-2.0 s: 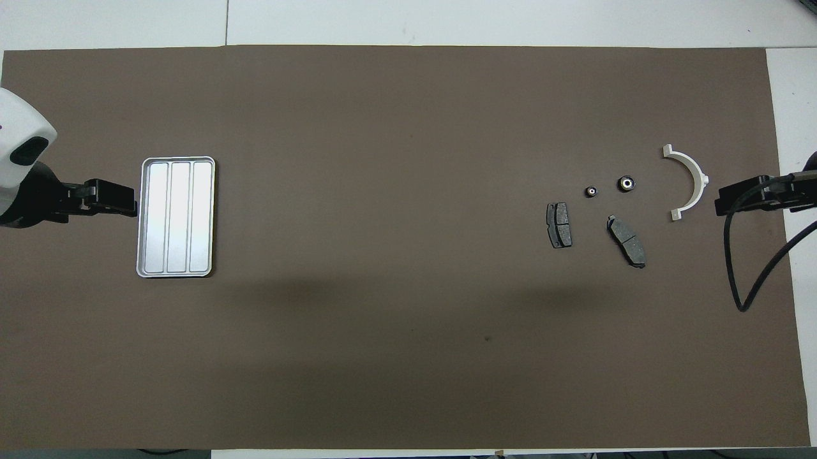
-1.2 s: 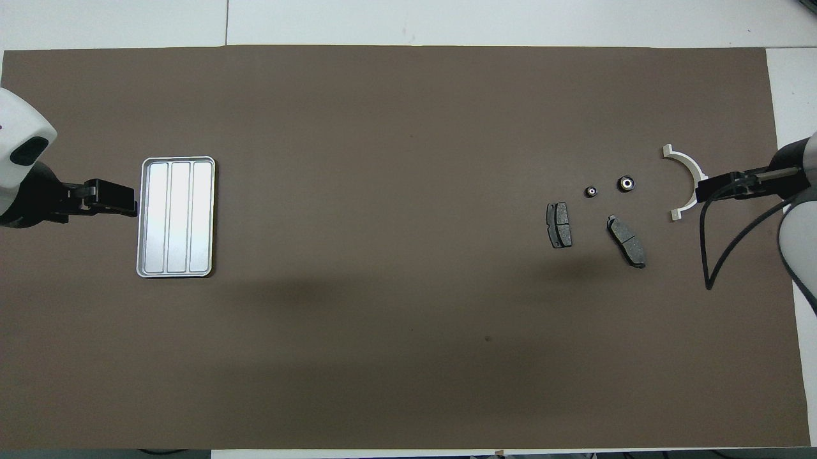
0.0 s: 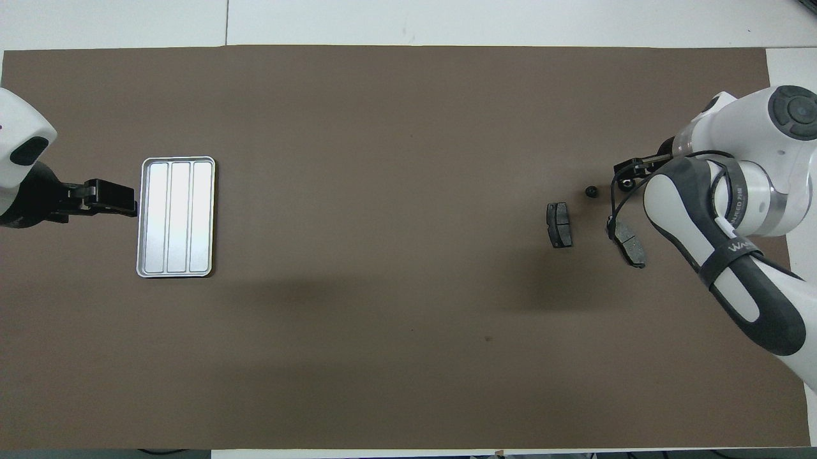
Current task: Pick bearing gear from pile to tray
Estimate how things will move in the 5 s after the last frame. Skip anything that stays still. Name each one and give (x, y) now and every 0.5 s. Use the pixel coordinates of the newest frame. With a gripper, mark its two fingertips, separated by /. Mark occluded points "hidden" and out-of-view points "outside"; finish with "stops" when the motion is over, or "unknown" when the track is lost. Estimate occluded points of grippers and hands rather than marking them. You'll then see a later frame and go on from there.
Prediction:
robot's right gripper: (665, 169)/(620, 175) (655, 175)/(612, 181) (653, 179)/(610, 185) (640, 181)/(615, 184) (639, 169)/(622, 171) (551, 171)/(532, 170) (418, 232)/(400, 228) (410, 235)/(393, 232) (412, 239)/(396, 236) (413, 242)/(397, 239) (421, 240)/(391, 233)

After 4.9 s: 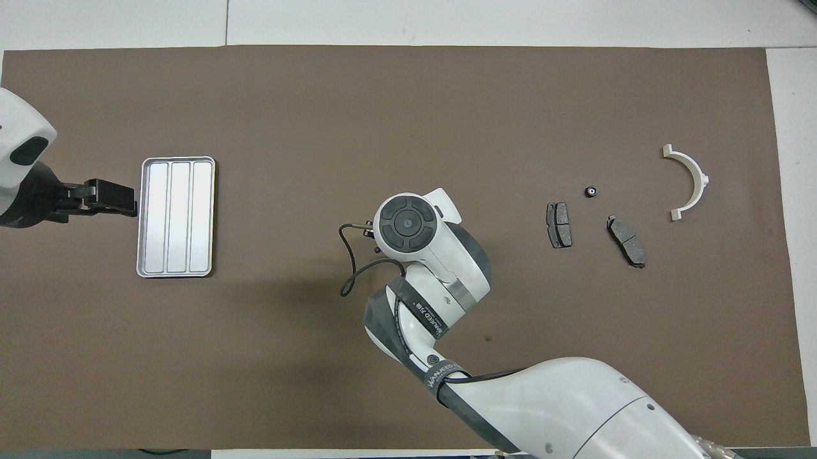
robot's left gripper: (129, 208)/(64, 214) (130, 208)/(65, 214) (192, 208)/(128, 218) (325, 199)/(272, 214) (389, 198)/(347, 222) (410, 211)/(374, 238) (414, 227)/(381, 250) (414, 230)/(386, 249) (412, 232)/(386, 250) (403, 235)/(389, 245) (355, 225)/(340, 234)
robot's right gripper: (417, 242)/(393, 237) (484, 197)/(442, 191) (617, 155)/(573, 163) (628, 166)/(589, 174) (623, 174)/(586, 181) (619, 179)/(582, 184) (618, 185)/(582, 189) (611, 193)/(581, 196) (598, 188)/(586, 188) (596, 174)/(585, 175) (584, 174)/(573, 174)

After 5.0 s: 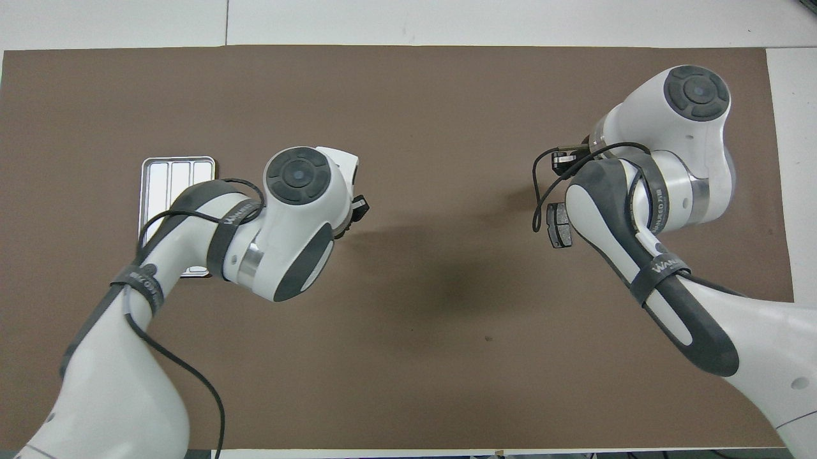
larger black bearing gear: hidden (189, 229) (183, 236) (174, 249) (176, 252) (176, 252) hidden (176, 252) stops
robot's left gripper: (348, 224)/(333, 233) (232, 225)/(214, 230) (173, 233)/(154, 234) (179, 245)/(162, 247) (184, 250)/(167, 251) (190, 240)/(151, 244) (280, 208)/(235, 225) (400, 209)/(361, 234) (411, 223)/(373, 245) (407, 226)/(376, 246) (408, 232)/(385, 247)
robot's right gripper: (580, 174)/(568, 174) (441, 222)/(429, 221) (404, 242)/(393, 241) (406, 244)/(395, 243) (422, 236)/(397, 232) (499, 149)/(449, 142) (710, 86)/(652, 108) outside/(740, 162) (782, 192)/(711, 194) (773, 216)/(703, 214) (795, 226)/(725, 233)

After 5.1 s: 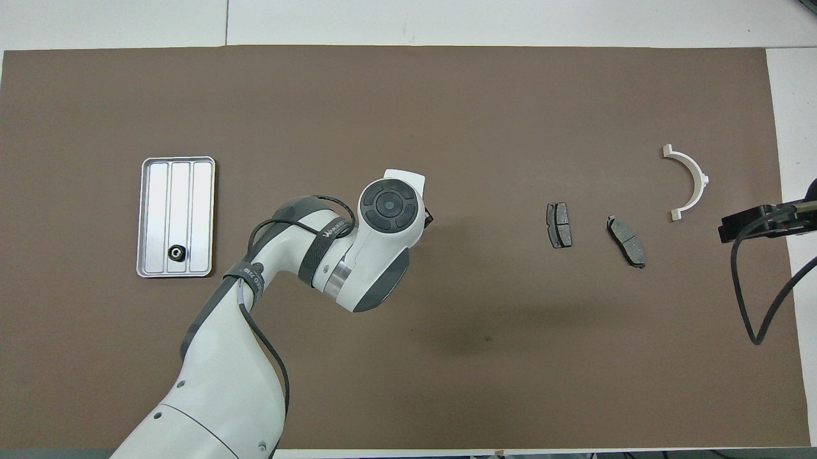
smaller black bearing gear: hidden hidden (240, 195) (191, 193) (166, 201) (174, 210) stops
robot's left gripper: (408, 232)/(388, 246) (398, 235)/(389, 241) (309, 204)/(298, 210) (178, 186)/(166, 189) (175, 195)/(163, 198) (177, 206)/(166, 209) (177, 208)/(166, 211) (182, 202)/(143, 213) (109, 192)/(54, 210) (71, 217)/(7, 236) (81, 215)/(17, 230)

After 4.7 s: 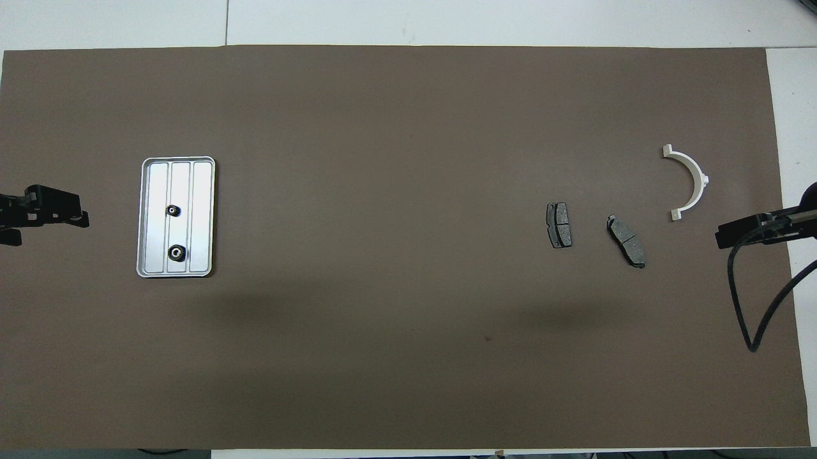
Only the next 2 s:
robot's left gripper: (79, 219)/(15, 237) (78, 210)/(13, 222) (82, 204)/(14, 211) (93, 204)/(24, 209) (92, 205)/(23, 208)

